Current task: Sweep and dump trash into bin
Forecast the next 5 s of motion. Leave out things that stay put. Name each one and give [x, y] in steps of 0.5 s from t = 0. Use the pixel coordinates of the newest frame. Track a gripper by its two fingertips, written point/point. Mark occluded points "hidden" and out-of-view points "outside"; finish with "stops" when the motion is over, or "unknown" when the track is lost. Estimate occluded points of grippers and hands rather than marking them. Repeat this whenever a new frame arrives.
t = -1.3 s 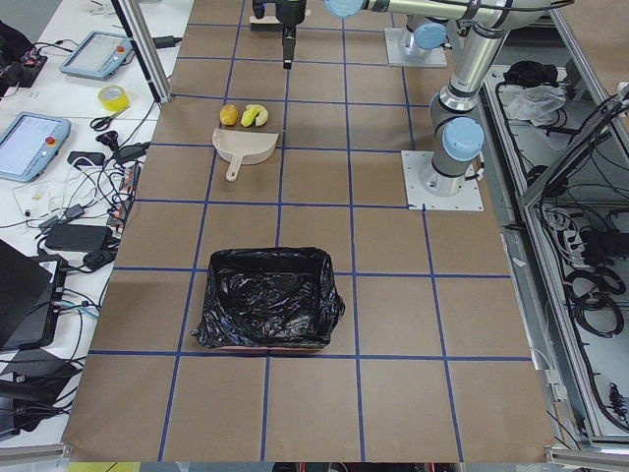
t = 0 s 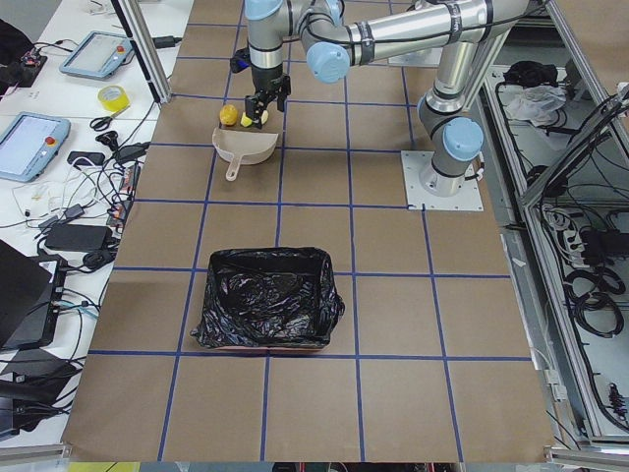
beige brush with black bristles: [274, 21] [274, 21] [274, 21] [274, 21] [274, 21] [274, 21] [271, 28] [267, 40] [262, 51] [256, 67] hidden
robot's left gripper: [259, 128]/[280, 112] [238, 156]/[265, 147] [224, 165]/[251, 160] [217, 170]/[244, 167] [220, 172]/[246, 169] [223, 170]/[249, 167] [225, 170]/[251, 167] [229, 171]/[252, 168] [236, 170]/[245, 170] stops
robot's right gripper: outside outside [288, 5]/outside [294, 19]/[294, 8] [298, 23]/[298, 12] [299, 23]/[299, 18] [297, 21]/[297, 18] [286, 27]/[286, 24] [287, 51]/[287, 47] [284, 74]/[284, 69] [280, 90]/[281, 86]

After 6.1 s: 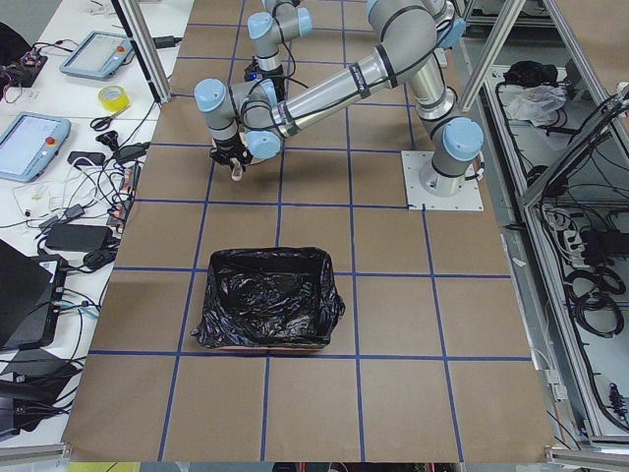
beige dustpan: [243, 148] [243, 148] [243, 147] [240, 147] [237, 147] [230, 152] [230, 176] [236, 207] [248, 239] [269, 277] [273, 293]
beige brush with black bristles: hidden hidden hidden hidden [260, 83] [260, 52] [260, 22] [260, 5] [260, 12] stops
pale curved croissant: hidden hidden hidden hidden [247, 138] [243, 143] [248, 168] [258, 200] [270, 234] [287, 268] [291, 278]
yellow sponge piece: hidden hidden hidden hidden [241, 143] [238, 149] [242, 174] [250, 206] [261, 239] [274, 274] [272, 286]
robot's left gripper: [235, 170]/[244, 170] [235, 170]/[244, 169] [234, 169]/[244, 168] [234, 168]/[244, 168] [232, 168]/[241, 168] [225, 177]/[235, 176] [228, 198]/[239, 196] [235, 247]/[248, 245] [244, 281]/[257, 279] [252, 315]/[266, 314] [252, 336]/[268, 335]
robot's right gripper: [282, 116]/[283, 112] [283, 128]/[284, 124] [287, 133]/[289, 130] [290, 121]/[292, 117] [289, 94]/[291, 90] [287, 63]/[289, 58] [288, 18]/[289, 14] [286, 7]/[287, 3] [286, 15]/[286, 12] stops

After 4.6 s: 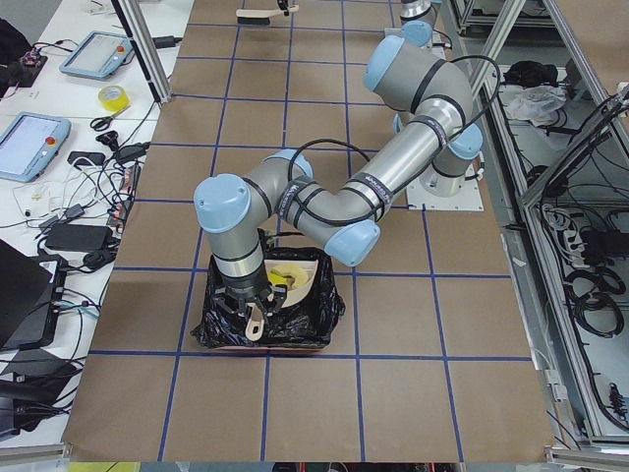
beige dustpan: [274, 285] [273, 295] [272, 305] [269, 301] [264, 293] [261, 286] stops
beige brush with black bristles: [261, 15] [263, 17] [265, 19] [267, 21] stops
pale curved croissant: [291, 275] [290, 279] [290, 282] [292, 286] [295, 290] [298, 293] [297, 293] [298, 291] stops
yellow sponge piece: [277, 281] [271, 287] [264, 294] [261, 288] [260, 280] [258, 273] [258, 270] [256, 273] [255, 280] [259, 297] [263, 314]
robot's left gripper: [252, 321]/[267, 321] [253, 336]/[268, 335] [245, 333]/[261, 332] [240, 319]/[255, 318] [237, 307]/[252, 306] [231, 289]/[247, 289] [238, 284]/[254, 284] [240, 285]/[256, 285] [237, 290]/[253, 290] [243, 287]/[259, 288] [248, 283]/[264, 283]
robot's right gripper: [286, 18]/[286, 14] [287, 19]/[287, 15] [290, 21]/[290, 17] [290, 22]/[290, 17] [287, 20]/[288, 11] [280, 1]/outside outside outside outside stops

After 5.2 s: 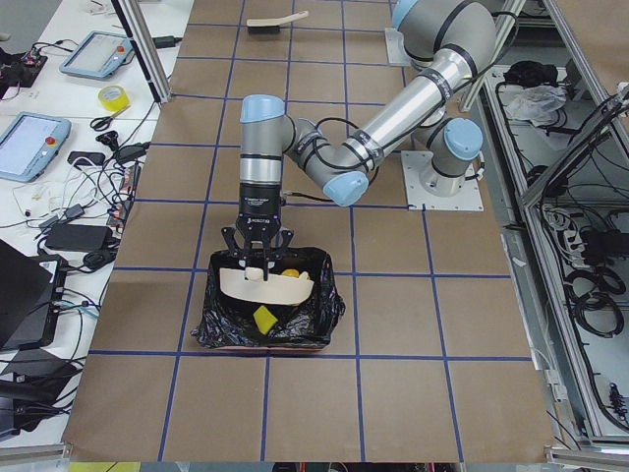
beige dustpan: [265, 286] [267, 267] [258, 225] [247, 176] [248, 160] [249, 144] [250, 131] [249, 137] [249, 143] stops
robot's left gripper: [249, 281]/[265, 282] [249, 266]/[265, 267] [234, 231]/[249, 233] [226, 173]/[240, 175] [234, 132]/[246, 132] [245, 142]/[255, 141] [243, 150]/[252, 150] [238, 159]/[247, 159] [238, 166]/[247, 166] [240, 166]/[249, 166] [233, 164]/[251, 163]
robot's right gripper: [283, 0]/outside [283, 0]/outside outside outside outside outside stops

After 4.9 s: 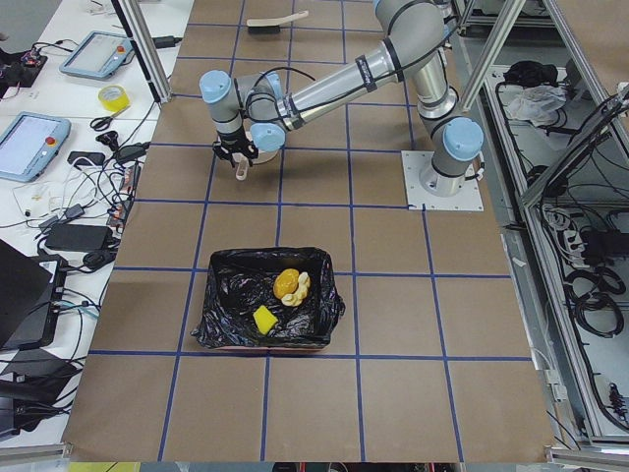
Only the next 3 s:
robot's left gripper: [238, 166]/[249, 165] [228, 143]/[255, 138] [245, 113]/[271, 101] [261, 92]/[281, 75] [279, 83]/[284, 63] [286, 79]/[286, 58] [286, 79]/[286, 59]

